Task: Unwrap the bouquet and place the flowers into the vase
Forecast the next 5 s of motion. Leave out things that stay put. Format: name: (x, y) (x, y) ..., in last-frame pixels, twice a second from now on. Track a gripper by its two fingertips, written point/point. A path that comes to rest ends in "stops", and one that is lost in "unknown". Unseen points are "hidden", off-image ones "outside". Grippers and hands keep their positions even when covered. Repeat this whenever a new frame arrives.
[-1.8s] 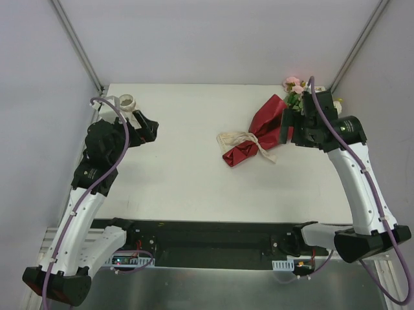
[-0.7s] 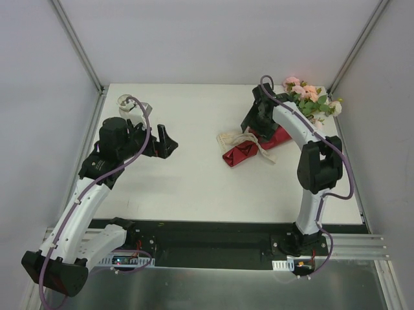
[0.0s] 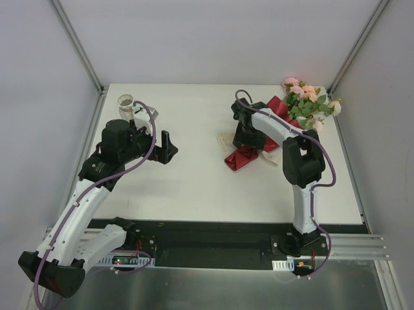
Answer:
pink flowers with green leaves: (307, 105) (286, 113) stops
red wrapping paper: (266, 132) (266, 153) (266, 153) (266, 153) (266, 153) (266, 153) (265, 153) (264, 153) (265, 154) (265, 154) (269, 154)
cream ribbon: (245, 146) (246, 165) (244, 166) (243, 167) (243, 167) (243, 167) (243, 166) (242, 165) (242, 166) (248, 163) (256, 160)
robot's left gripper: (157, 140)/(177, 148) (161, 142)/(181, 149) (175, 153)/(191, 154) (174, 157)/(189, 158) (172, 159)/(188, 161) (172, 160)/(188, 161) (178, 163)/(193, 162) (212, 163)/(218, 162) (214, 170)/(223, 169) (213, 166)/(214, 166) (204, 133)/(204, 133)
robot's right gripper: (242, 149)/(258, 153) (245, 175)/(263, 175) (235, 161)/(252, 163) (233, 167)/(243, 171) (234, 169)/(241, 173) (237, 170)/(237, 170) (241, 165)/(241, 165) (260, 160)/(260, 160) (271, 155)/(271, 155) (283, 146)/(283, 146) (325, 128)/(325, 128)

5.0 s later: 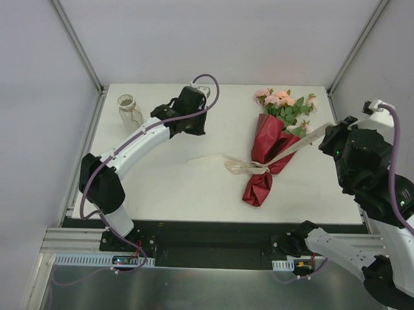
red wrapping paper: (270, 154) (304, 170) (292, 169) (275, 164) stops
cream ribbon: (256, 160) (290, 181) (271, 172) (242, 165) (239, 170) (239, 170) (239, 170) (238, 170) (238, 169) (237, 167) (236, 161)
robot's left gripper: (203, 132)/(203, 132) (213, 141)/(218, 143) (200, 140)/(206, 141) (182, 145)/(193, 146) (197, 147)/(208, 147) (205, 156)/(215, 155) (191, 162)/(202, 165) (190, 163)/(201, 166) (191, 164)/(201, 166) (191, 165)/(202, 165) (194, 163)/(205, 163)
robot's right gripper: (329, 127)/(329, 127) (319, 127)/(319, 127) (236, 115)/(236, 115) (208, 118)/(211, 117) (260, 164)/(271, 167) (239, 155)/(247, 154) (242, 166)/(251, 161) (241, 170)/(245, 167) (239, 160)/(239, 160) (238, 148)/(238, 148) (251, 117)/(251, 117)

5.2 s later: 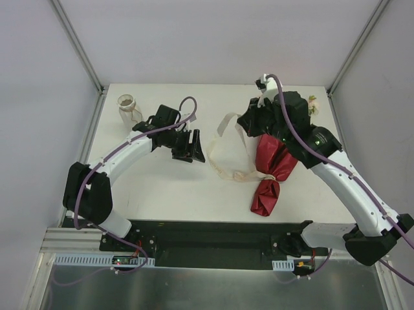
red wrapping paper: (274, 164) (274, 164) (270, 162) (260, 157) (249, 153) (246, 152) (246, 152) (245, 153) stops
cream ribbon: (235, 158) (231, 149) (227, 138) (225, 126) (208, 143) (208, 161) (208, 161) (207, 162) (207, 164) stops
robot's left gripper: (194, 160)/(205, 160) (185, 155)/(198, 155) (177, 151)/(190, 152) (175, 151)/(188, 151) (174, 152)/(186, 152) (173, 153)/(187, 153) (215, 156)/(224, 156) (231, 157)/(235, 156) (231, 174)/(232, 173) (229, 178)/(230, 178) (229, 178)/(230, 178)
robot's right gripper: (239, 119)/(239, 119) (220, 102)/(220, 102) (202, 94)/(202, 94) (207, 60)/(207, 60) (195, 91)/(197, 91) (227, 138)/(237, 140) (240, 163)/(240, 163) (240, 177)/(240, 177) (241, 170)/(241, 170) (238, 167)/(239, 167) (236, 167)/(238, 167)

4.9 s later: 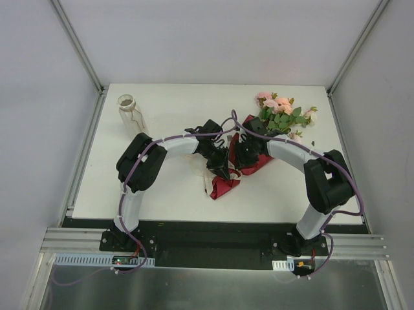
pink flowers with green leaves: (282, 119) (282, 119) (281, 118) (281, 118) (281, 118) (280, 119) (280, 119) (280, 119) (280, 119) (285, 121) (295, 124)
robot's right gripper: (236, 167)/(239, 167) (235, 167)/(237, 166) (235, 166)/(235, 166) (237, 154)/(237, 154) (230, 157)/(231, 156) (233, 158)/(235, 158) (232, 162)/(234, 161) (233, 165)/(235, 165) (232, 168)/(234, 167) (235, 167)/(235, 167) (240, 165)/(240, 165)

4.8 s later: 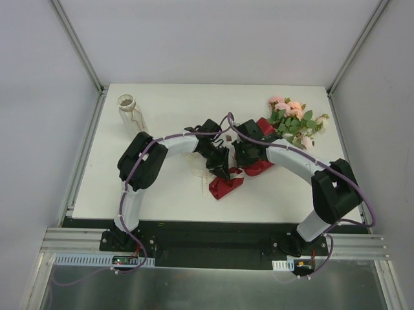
robot's left gripper: (227, 179)/(230, 178) (227, 178)/(231, 178) (231, 169)/(237, 169) (229, 157)/(235, 156) (235, 172)/(238, 171) (234, 175)/(236, 175) (232, 174)/(234, 174) (230, 175)/(236, 174) (232, 175)/(234, 175) (232, 176)/(232, 176) (236, 166)/(239, 166)
robot's right gripper: (239, 165)/(239, 165) (239, 163)/(239, 163) (239, 159)/(244, 160) (244, 173)/(245, 173) (246, 173)/(246, 174) (240, 167)/(243, 167) (242, 167)/(245, 167) (242, 168)/(244, 167) (243, 168)/(243, 168) (247, 160)/(247, 160) (244, 174)/(244, 174)

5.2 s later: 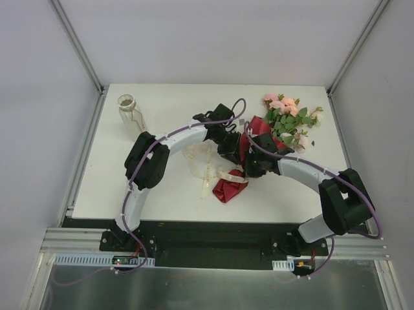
robot's left gripper: (240, 163)/(241, 163) (247, 167)/(248, 167) (243, 168)/(249, 169) (243, 170)/(247, 172) (242, 167)/(242, 167) (245, 163)/(245, 163) (248, 166)/(249, 166) (245, 169)/(246, 170) (244, 171)/(247, 173) (246, 171)/(246, 171) (246, 170)/(247, 170)
robot's right gripper: (243, 176)/(243, 176) (247, 176)/(247, 176) (248, 175)/(248, 175) (249, 175)/(249, 175) (249, 176)/(249, 176) (255, 164)/(256, 164) (250, 173)/(251, 173) (251, 180)/(251, 180) (250, 178)/(251, 178) (250, 171)/(252, 171) (246, 174)/(249, 174)

